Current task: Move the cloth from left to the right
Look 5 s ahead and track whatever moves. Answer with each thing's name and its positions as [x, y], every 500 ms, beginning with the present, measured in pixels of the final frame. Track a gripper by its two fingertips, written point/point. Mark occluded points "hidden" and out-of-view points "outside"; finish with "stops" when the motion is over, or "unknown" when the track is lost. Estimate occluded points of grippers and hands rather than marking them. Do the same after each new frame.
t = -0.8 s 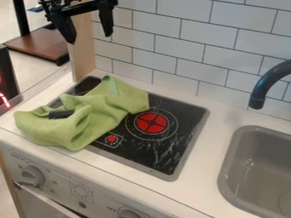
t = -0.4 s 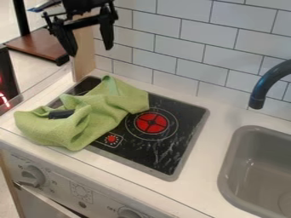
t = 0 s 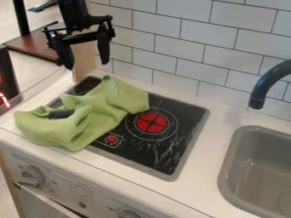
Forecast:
green cloth: [82, 114] [82, 114] [82, 114] [79, 115] [77, 115] [79, 117] [84, 119] [87, 123] [90, 126] [92, 128] [93, 128]
black robot gripper: [70, 70]/[105, 64] [57, 86]/[93, 82] [46, 100]/[82, 98] [48, 109]/[71, 108] [55, 112]/[64, 112] [63, 105]/[69, 105] [86, 111]/[92, 110] [104, 139]/[110, 139] [111, 168]/[117, 168] [108, 166]/[124, 168] [99, 147]/[133, 151]

